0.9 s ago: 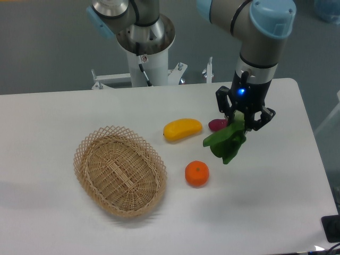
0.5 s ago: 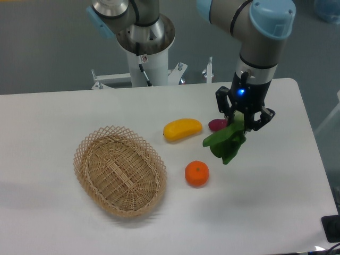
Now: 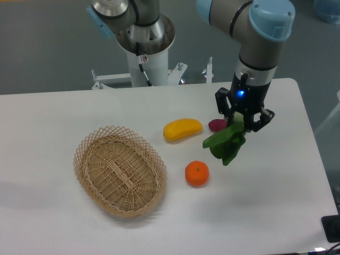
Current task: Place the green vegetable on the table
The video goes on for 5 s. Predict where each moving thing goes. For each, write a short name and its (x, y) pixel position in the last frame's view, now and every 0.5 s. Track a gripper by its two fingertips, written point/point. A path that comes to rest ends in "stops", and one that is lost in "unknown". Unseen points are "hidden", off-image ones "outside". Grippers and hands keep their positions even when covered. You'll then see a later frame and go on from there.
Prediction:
green leafy vegetable: (229, 141) (229, 149) (238, 172) (238, 175) (232, 165) stops
gripper: (241, 135)/(227, 127) (242, 144)/(227, 137) (254, 166)/(240, 159) (254, 168)/(241, 160) (244, 155)/(233, 149) (242, 153)/(231, 147) (250, 154)/(226, 141) (270, 159)/(242, 146) (270, 153)/(237, 138) (276, 132)/(245, 115) (277, 132)/(245, 115)

